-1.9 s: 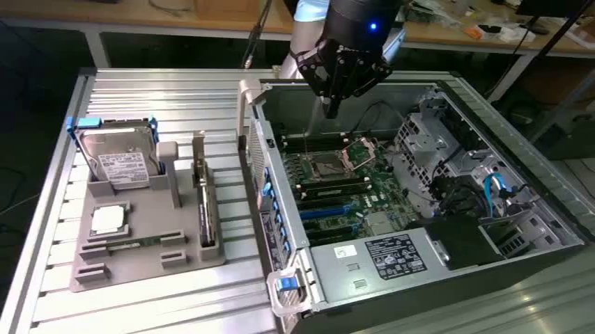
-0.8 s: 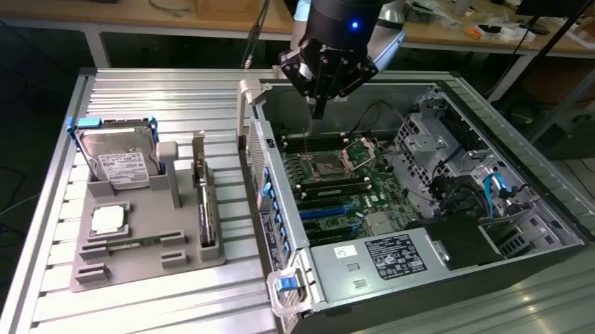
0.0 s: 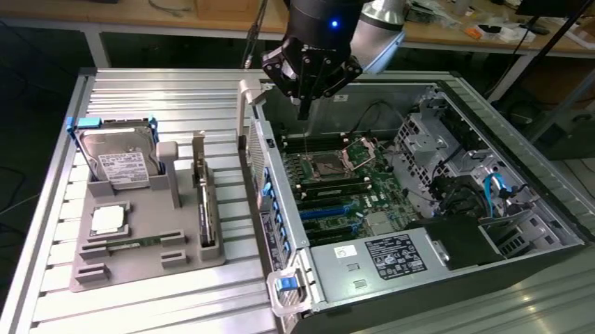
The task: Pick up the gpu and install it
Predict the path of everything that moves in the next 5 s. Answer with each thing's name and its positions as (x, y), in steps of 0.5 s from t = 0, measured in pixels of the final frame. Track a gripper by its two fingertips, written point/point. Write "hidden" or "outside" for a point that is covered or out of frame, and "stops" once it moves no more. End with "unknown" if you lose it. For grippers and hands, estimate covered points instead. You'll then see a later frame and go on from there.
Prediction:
gripper: (303, 114)/(303, 114) (293, 115)/(293, 115) (284, 115)/(284, 115) (276, 116)/(275, 116) (267, 116)/(267, 116) (258, 116)/(258, 116) (249, 117)/(248, 117) (239, 117)/(238, 117) (228, 118)/(228, 118) (217, 118)/(217, 118) (206, 119)/(205, 119)

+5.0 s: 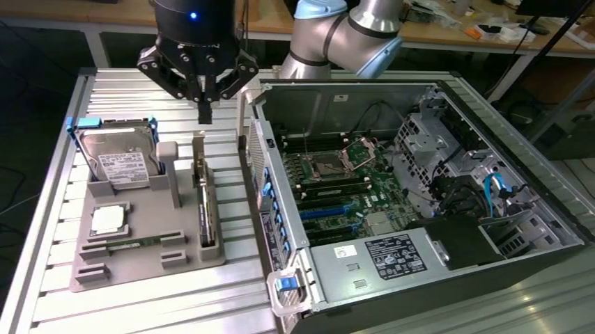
gripper: (206, 119)/(205, 119) (192, 120)/(192, 120) (192, 120)/(191, 120) (192, 120)/(191, 120) (200, 120)/(183, 120) (204, 119)/(177, 120) (203, 119)/(177, 121) (204, 124)/(177, 126) (203, 130)/(177, 132) (204, 137)/(178, 139) (205, 144)/(179, 146)

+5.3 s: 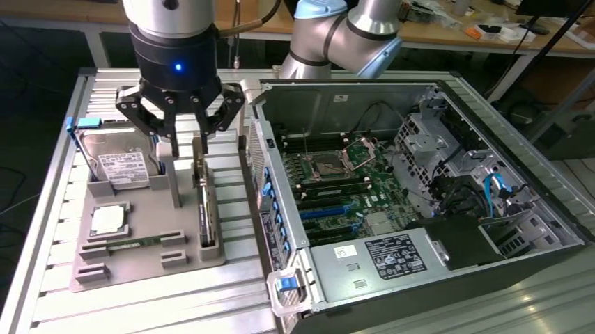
gripper: (205, 148)/(179, 151) (205, 154)/(180, 156) (206, 159)/(181, 161) (206, 164)/(181, 167) (207, 170)/(182, 173) (208, 174)/(184, 177) (210, 178)/(186, 181) (211, 182)/(188, 185) (212, 185)/(189, 188) (213, 188)/(190, 191) (214, 192)/(192, 195)

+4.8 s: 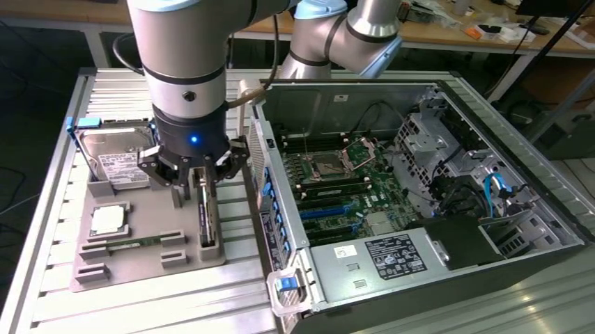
gripper: (214, 190)/(191, 193) (215, 193)/(193, 197) (216, 196)/(194, 200) (217, 199)/(195, 203) stops

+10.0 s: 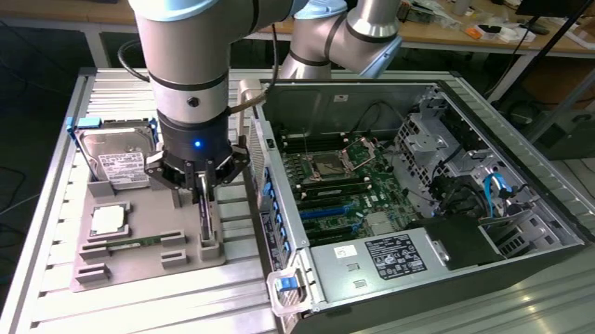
graphics card: (205, 207) (204, 203) (203, 199) (203, 195) (202, 188) (202, 182) (202, 175) (202, 167) (202, 152) (201, 139) (201, 129)
gripper: (211, 196)/(199, 197) (211, 192)/(199, 194) (211, 188)/(198, 190) (210, 184)/(198, 185) (210, 180)/(197, 182) (210, 176)/(197, 178) (209, 169)/(196, 171) (209, 159)/(195, 161) (209, 147)/(195, 149) (210, 135)/(194, 136) (210, 123)/(193, 124)

